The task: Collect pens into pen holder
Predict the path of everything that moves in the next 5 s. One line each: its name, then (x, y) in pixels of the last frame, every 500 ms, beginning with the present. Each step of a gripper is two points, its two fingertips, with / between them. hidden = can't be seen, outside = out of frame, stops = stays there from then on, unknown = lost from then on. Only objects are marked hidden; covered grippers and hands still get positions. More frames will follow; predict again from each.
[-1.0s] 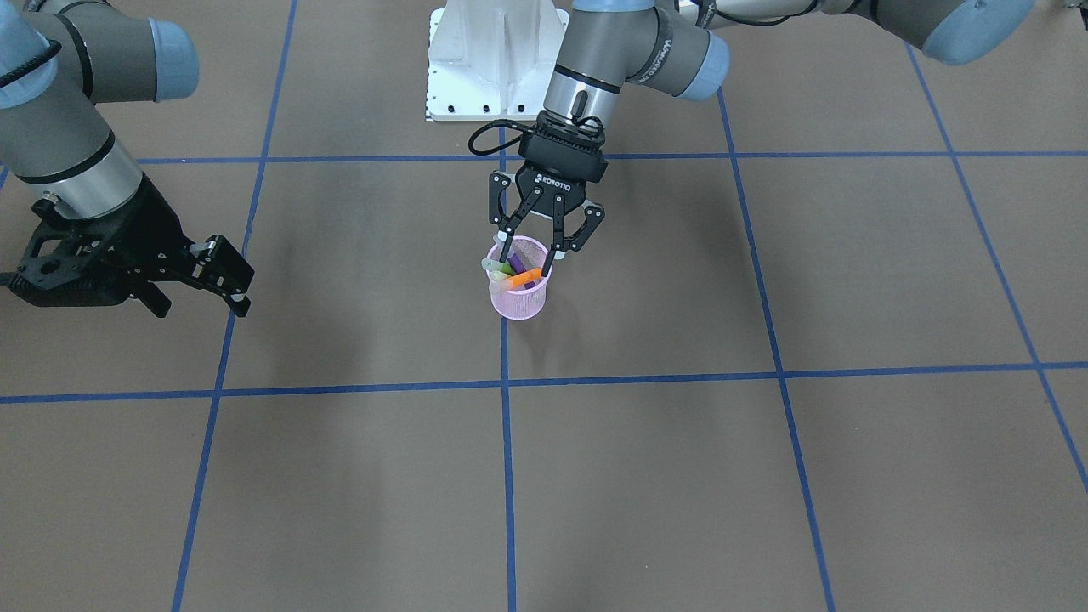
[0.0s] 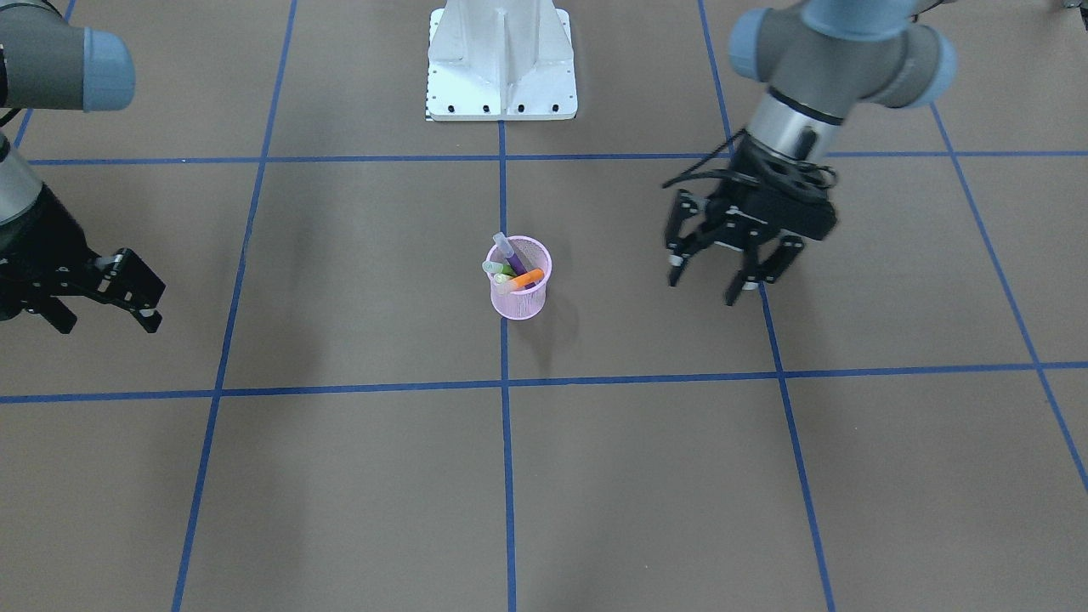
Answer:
robot's left gripper: (703, 300)/(652, 282) (1009, 310)/(945, 292) outside/(1077, 266) outside outside/(1084, 209) outside/(1086, 210) stops
robot's right gripper: (169, 326)/(90, 327) (9, 325)/outside outside outside outside outside outside stops

